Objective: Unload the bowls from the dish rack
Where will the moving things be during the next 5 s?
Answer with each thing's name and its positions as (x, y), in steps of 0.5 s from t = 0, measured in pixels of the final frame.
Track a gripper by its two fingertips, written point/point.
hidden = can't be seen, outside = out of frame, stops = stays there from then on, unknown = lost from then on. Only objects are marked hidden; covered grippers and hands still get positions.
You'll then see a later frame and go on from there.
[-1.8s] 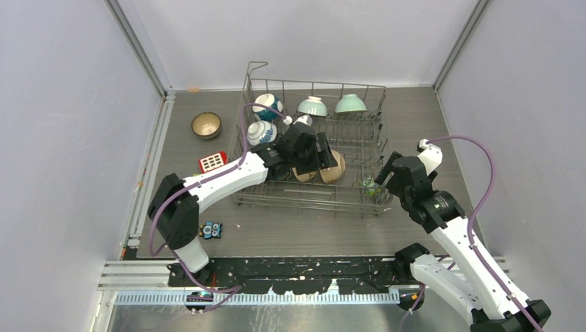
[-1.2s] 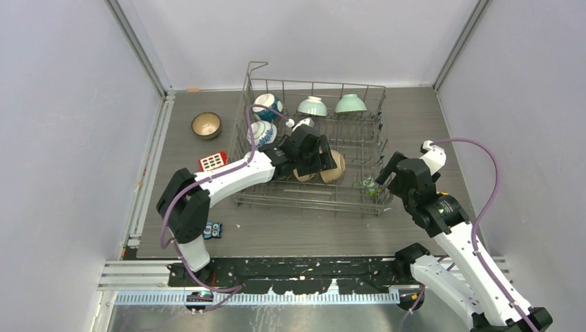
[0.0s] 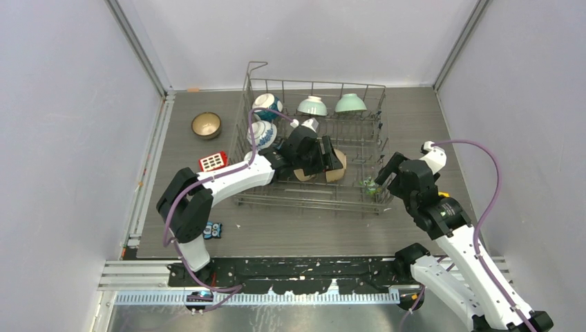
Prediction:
robot's left gripper: (324, 169)/(341, 165) (314, 155)/(331, 150) (323, 157)/(338, 153) (322, 160)/(335, 156) (329, 162)/(339, 158) (334, 164)/(340, 161) (337, 162)/(338, 162) (338, 161)/(339, 161) (337, 160)/(338, 160) stops

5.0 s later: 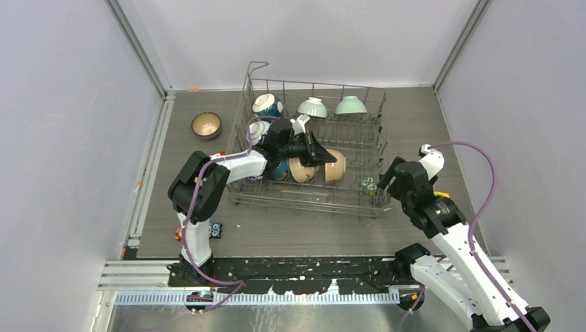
beige bowl with white inside: (335, 165) (333, 166) (332, 166) (332, 163) (332, 154) (330, 147) (330, 142) (335, 136) (317, 134) (314, 199) (302, 214)
robot's left gripper: (334, 159)/(334, 158) (332, 159)/(333, 158) (330, 159)/(331, 158) (328, 157)/(329, 156) (329, 148)/(330, 147) (327, 138)/(327, 137) (328, 135)/(328, 134) (334, 132)/(334, 131) (323, 141)/(324, 142) (311, 222)/(311, 225) (293, 231)/(292, 233)
robot's right gripper: (385, 177)/(407, 187) (386, 179)/(404, 188) (387, 180)/(400, 187) (384, 179)/(399, 186) (383, 178)/(398, 186) (383, 179)/(399, 187) (381, 170)/(404, 181) (382, 155)/(408, 164) (379, 143)/(405, 150) (344, 131)/(371, 130) (336, 196)/(356, 183)

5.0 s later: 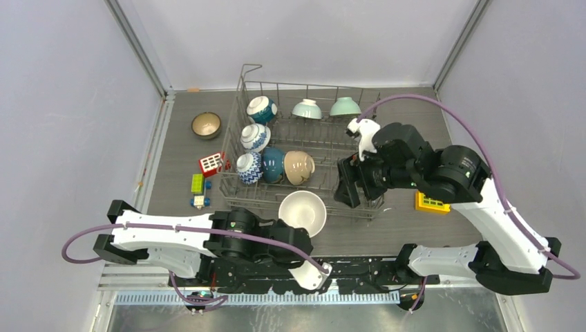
beige bowl with white inside: (302, 214) (301, 221) (302, 224) (300, 225) (301, 223) (318, 202) (335, 181) (337, 172) (337, 166) (332, 166) (330, 167)
robot's left gripper: (293, 231)/(292, 233) (292, 239)/(290, 241) (293, 243)/(292, 245) (292, 243)/(290, 245) (293, 242)/(291, 244) (299, 201)/(296, 239) (288, 164)/(318, 186) (298, 170)/(330, 166) (299, 169)/(325, 164) (308, 168)/(317, 166) (309, 168)/(311, 167)
robot's right gripper: (336, 196)/(356, 183) (316, 204)/(332, 192) (311, 205)/(321, 196) (312, 214)/(321, 205) (316, 211)/(316, 210) (326, 197)/(327, 196) (358, 172)/(359, 171) (360, 166)/(361, 166) (357, 165)/(358, 165) (352, 164)/(353, 164) (343, 164)/(352, 164)

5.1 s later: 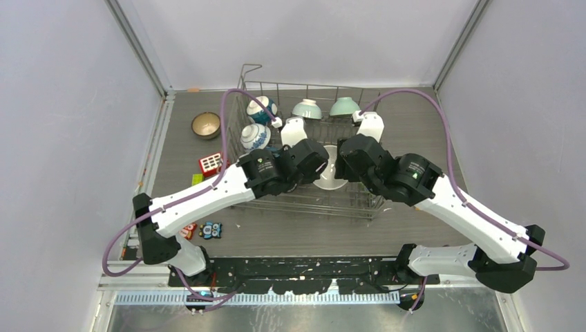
beige bowl with white inside: (330, 167) (322, 169) (322, 169) (321, 169) (322, 169) (330, 165) (385, 112) (434, 92) (443, 100) (431, 109) (420, 120)
robot's left gripper: (310, 168)/(311, 168) (304, 172)/(306, 172) (303, 172)/(304, 172) (303, 172)/(304, 172) (303, 171)/(305, 171) (287, 154)/(317, 152) (250, 159)/(278, 164) (247, 165)/(275, 171) (247, 168)/(275, 175) (250, 173)/(278, 180) (252, 175)/(279, 181)
robot's right gripper: (337, 163)/(355, 163) (339, 163)/(361, 159) (333, 165)/(343, 163) (337, 164)/(342, 163) (340, 165)/(341, 165) (351, 160)/(352, 160) (411, 112)/(412, 113) (455, 93)/(455, 94) (456, 115)/(457, 116) (444, 121)/(444, 122) (434, 129)/(434, 129)

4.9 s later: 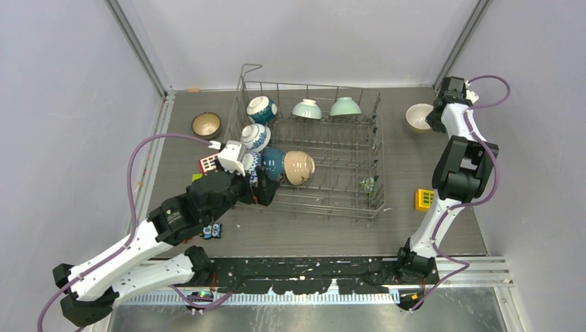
robot's left gripper: (251, 175)/(278, 181) (254, 175)/(281, 181) (255, 175)/(282, 181) (254, 175)/(281, 181) (259, 175)/(286, 182) (272, 162)/(300, 168) (280, 171)/(305, 169) (283, 177)/(305, 171) stops
robot's right gripper: (434, 128)/(435, 129) (431, 134)/(432, 134) (430, 133)/(432, 135) (428, 128)/(440, 140) (431, 96)/(445, 113) (393, 75)/(412, 90) (375, 148)/(395, 159) (372, 163)/(391, 172) stops

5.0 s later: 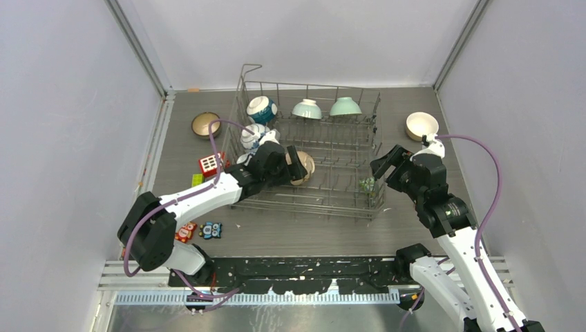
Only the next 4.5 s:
beige patterned bowl: (299, 168) (300, 168) (301, 167) (302, 167) (302, 166) (303, 165) (305, 164) (306, 164) (315, 155) (320, 154)
robot's left gripper: (285, 176)/(305, 171) (291, 175)/(309, 172) (292, 174)/(309, 172) (294, 169)/(312, 169) (294, 166)/(311, 166) (296, 163)/(307, 162) (300, 161)/(307, 160) (303, 162)/(308, 161) (317, 153)/(317, 153) (320, 153)/(321, 153)
robot's right gripper: (373, 163)/(392, 173) (373, 163)/(392, 173) (373, 165)/(392, 175) (373, 166)/(393, 176) (374, 166)/(394, 176) (377, 169)/(397, 179) (377, 171)/(397, 181) (382, 173)/(405, 186) (381, 176)/(404, 188) (379, 177)/(400, 188)

